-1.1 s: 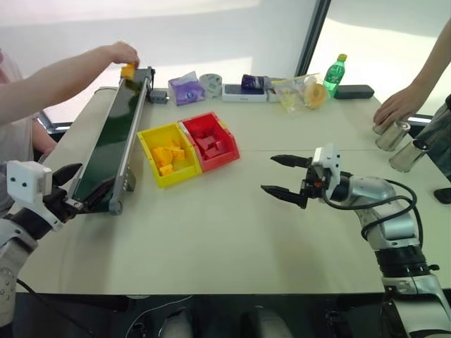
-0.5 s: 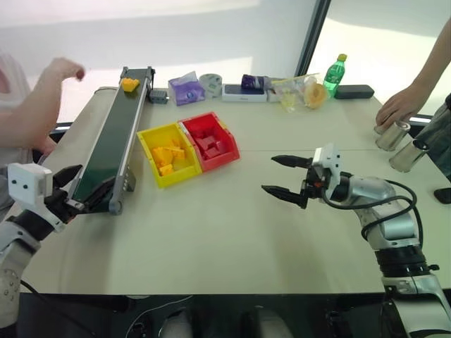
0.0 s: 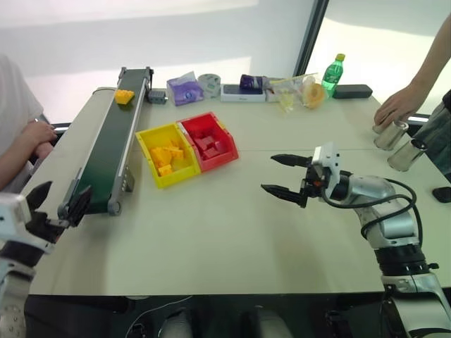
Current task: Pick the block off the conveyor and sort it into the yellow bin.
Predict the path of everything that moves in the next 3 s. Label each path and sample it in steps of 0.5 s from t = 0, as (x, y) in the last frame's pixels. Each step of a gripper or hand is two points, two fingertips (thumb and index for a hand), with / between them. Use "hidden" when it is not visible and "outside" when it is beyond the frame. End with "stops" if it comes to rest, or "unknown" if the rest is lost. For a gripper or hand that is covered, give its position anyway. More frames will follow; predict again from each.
yellow toy block: (124, 96) (120, 110) (116, 125) (108, 143) (110, 150) (131, 139) (152, 128)
left gripper: (52, 181)/(91, 186) (35, 189)/(77, 189) (43, 176)/(83, 176) (62, 161)/(97, 164) (89, 150)/(120, 155) (115, 141)/(141, 142) (140, 131)/(161, 129)
hand on the right: (376, 114)/(376, 125) (374, 109)/(379, 121) (377, 118)/(378, 131) (379, 120)/(378, 134) (378, 121)/(376, 134) (378, 120)/(377, 131) (378, 120)/(378, 129)

